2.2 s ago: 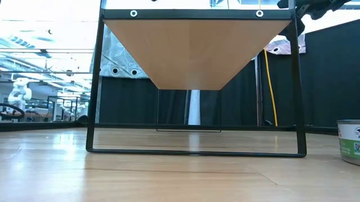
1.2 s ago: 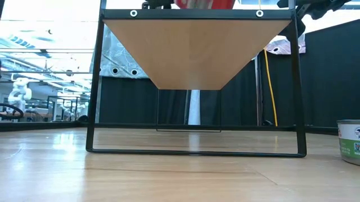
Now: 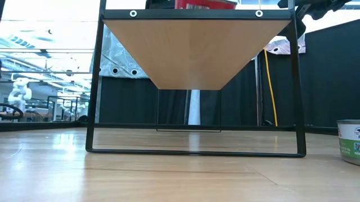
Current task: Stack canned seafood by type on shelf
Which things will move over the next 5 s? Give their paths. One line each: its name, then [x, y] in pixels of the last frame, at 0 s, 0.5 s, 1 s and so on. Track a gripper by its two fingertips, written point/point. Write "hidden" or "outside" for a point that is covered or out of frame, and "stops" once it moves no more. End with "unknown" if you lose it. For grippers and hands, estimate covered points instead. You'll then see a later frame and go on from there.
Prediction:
robot's left gripper: [186, 24]/[194, 2] [184, 23]/outside outside [123, 4]/outside outside outside outside outside outside outside outside
robot's right gripper: [273, 6]/[259, 32] [273, 6]/[259, 32] [290, 18]/[280, 51] outside/[336, 36] outside outside outside outside outside outside outside

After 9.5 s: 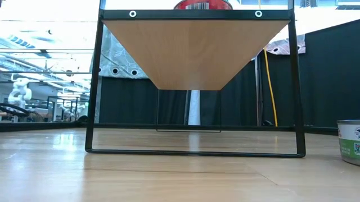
robot's right gripper: outside outside outside [200, 3]/[203, 15] [198, 6]/[200, 20] [198, 8]/[200, 22] [197, 11]/[201, 27] [197, 12]/[203, 33] stops

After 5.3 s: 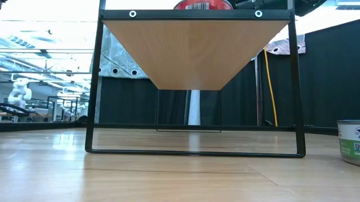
robot's left gripper: outside outside outside outside [177, 3]/[178, 3] outside outside outside outside outside outside
robot's right gripper: [195, 13]/[204, 35] [195, 17]/[205, 37] [195, 16]/[204, 36] [195, 19]/[205, 37] [196, 23]/[205, 38] [197, 27]/[206, 40] [197, 26]/[206, 40] [194, 15]/[203, 31] [193, 20]/[204, 35] outside/[232, 12] outside

